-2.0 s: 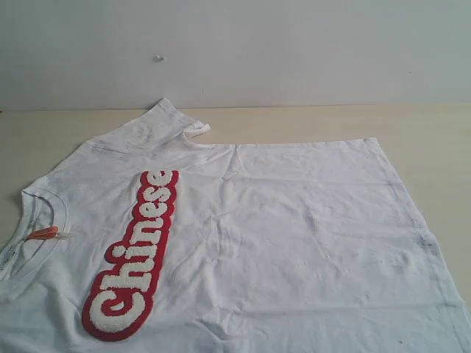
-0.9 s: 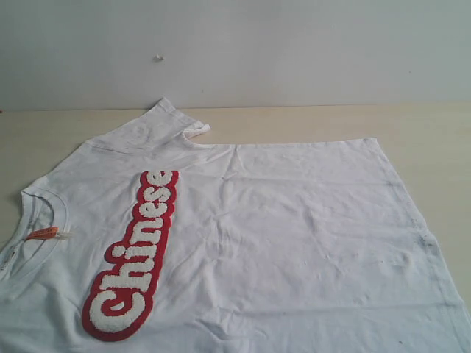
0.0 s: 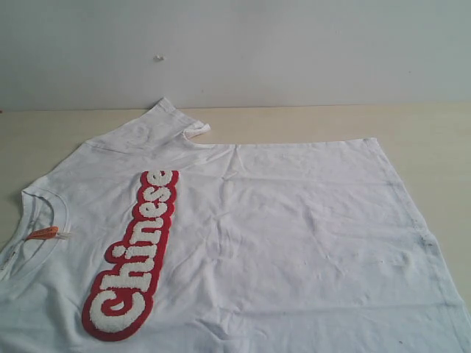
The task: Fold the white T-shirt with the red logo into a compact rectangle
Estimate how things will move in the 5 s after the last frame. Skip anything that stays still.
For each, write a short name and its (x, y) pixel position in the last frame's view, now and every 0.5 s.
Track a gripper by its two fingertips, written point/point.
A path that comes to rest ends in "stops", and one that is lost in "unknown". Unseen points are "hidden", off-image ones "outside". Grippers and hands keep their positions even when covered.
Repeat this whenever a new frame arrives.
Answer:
robot's left gripper: outside outside (42, 124)/(43, 124) (2, 123)/(2, 123) (43, 251)/(43, 253) (52, 188)/(35, 256) (17, 189)/outside (31, 229)/outside (26, 228)/outside (36, 214)/(5, 271) (31, 220)/outside
robot's right gripper: outside outside (439, 101)/(440, 101) (399, 103)/(399, 103) stops

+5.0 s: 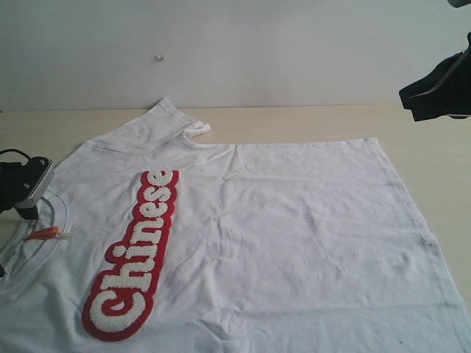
robot's right gripper: (399, 101)/(400, 101) (399, 101)/(399, 101) (395, 97)/(395, 97) (396, 82)/(397, 82) (334, 114)/(382, 73) (372, 201)/(392, 133) (422, 217)/(418, 158) (429, 248)/(416, 196) (426, 257)/(412, 207) (427, 251)/(412, 200) (416, 248)/(402, 197)

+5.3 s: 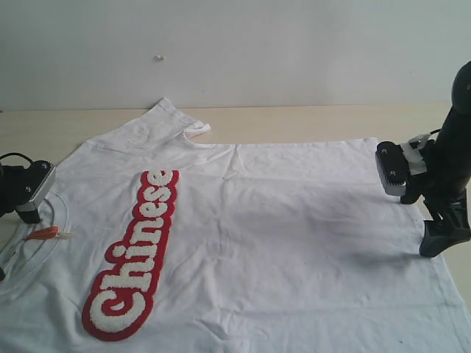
robot's left gripper: (32, 225)/outside (32, 225)/outside (32, 225)/outside (32, 225)/outside (32, 225)/outside (32, 225)/outside (32, 225)/outside (32, 225)/outside (32, 225)/outside (32, 223)/outside (14, 249)/(12, 253)
robot's right gripper: (422, 255)/(405, 204) (422, 257)/(405, 206) (422, 257)/(405, 206) (420, 255)/(404, 204) (417, 252)/(403, 202) (416, 236)/(414, 231) stops

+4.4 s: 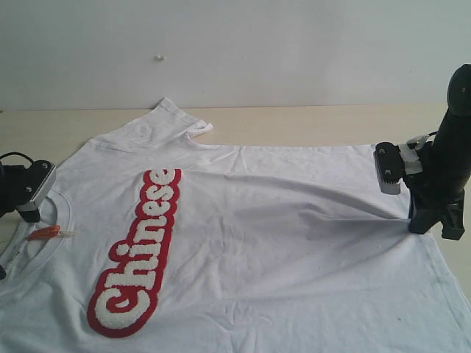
white T-shirt with red logo: (225, 247) (225, 246) (224, 246) (217, 231) (205, 207) (197, 182) (204, 152) (194, 186) (182, 216) (176, 220) (175, 211)
robot's left gripper: (32, 223)/outside (14, 249)/(11, 254) (15, 243)/(13, 247) (17, 236)/(16, 240) outside outside outside outside outside outside (5, 108)/(25, 136)
robot's right gripper: (415, 234)/(414, 231) (415, 234)/(414, 231) (415, 234)/(414, 230) (415, 232)/(414, 229) (422, 181)/(422, 177) (453, 112)/(454, 107) outside outside (436, 196)/(439, 192) (379, 136)/(382, 133) (364, 110)/(377, 100)

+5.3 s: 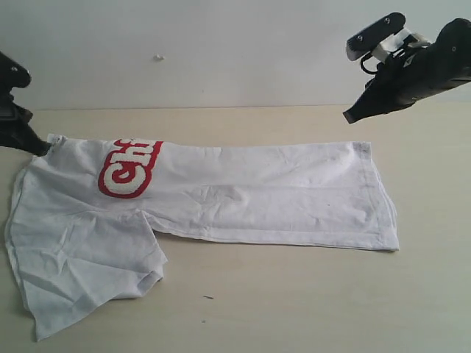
white T-shirt with red logo: (175, 211) (175, 211) (175, 211) (175, 209) (174, 206) (167, 207) (147, 208) (144, 209) (144, 209) (141, 214) (140, 221)
robot's left gripper: (29, 116)/(30, 117) (89, 147)/(90, 148) (132, 160)/(132, 160) (112, 166)/(112, 166) (120, 164)/(121, 164) (118, 172)/(118, 172) (115, 166)/(116, 166) (92, 175)/(92, 176) (76, 231)/(76, 231) (72, 314)/(72, 314) (93, 195)/(94, 195)
robot's right gripper: (366, 103)/(372, 100) (349, 147)/(349, 147) (342, 143)/(343, 143) (338, 172)/(338, 172) (344, 168)/(344, 168) (344, 170)/(344, 170) (339, 143)/(340, 143) (321, 185)/(322, 185) (320, 189)/(321, 189) (320, 189)/(321, 189) (299, 170)/(299, 170)

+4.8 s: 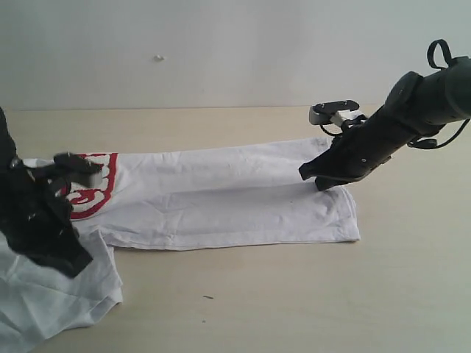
white T-shirt with red logo: (140, 221) (140, 221) (142, 216) (146, 210) (150, 207) (150, 207) (150, 207) (156, 205) (172, 198) (187, 191) (185, 193)
robot's left gripper: (78, 273)/(78, 273) (94, 174)/(94, 174) (103, 161)/(103, 161) (96, 150)/(96, 150) (79, 187)/(80, 187) (104, 267)/(128, 291) (102, 281)/(125, 305) (93, 306)/(95, 310) (84, 227)/(85, 231) (111, 167)/(110, 172) (133, 154)/(129, 178)
robot's right gripper: (317, 185)/(317, 185) (250, 207)/(250, 207) (248, 231)/(248, 231) (256, 215)/(256, 215) (282, 166)/(282, 166) (299, 112)/(299, 112) (325, 54)/(325, 54) (329, 51)/(329, 51) stops

